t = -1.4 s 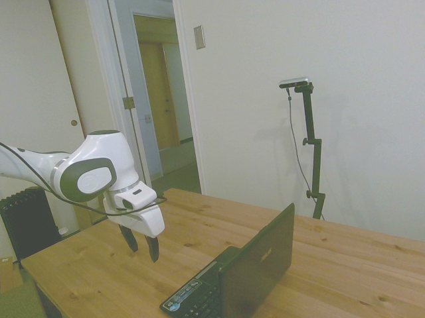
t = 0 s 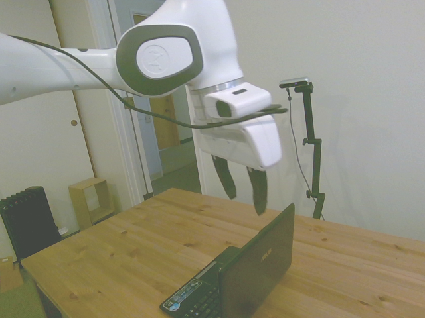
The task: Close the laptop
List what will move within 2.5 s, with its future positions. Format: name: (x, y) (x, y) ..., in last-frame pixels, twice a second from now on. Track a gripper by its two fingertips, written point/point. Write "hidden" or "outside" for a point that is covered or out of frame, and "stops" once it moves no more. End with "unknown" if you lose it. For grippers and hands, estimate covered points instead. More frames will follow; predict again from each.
robot gripper: (232, 199)/(260, 215) (284, 260)/(324, 296) (286, 266)/(324, 297) (275, 259)/(302, 280) (264, 253)/(278, 264) (256, 248)/(259, 250)

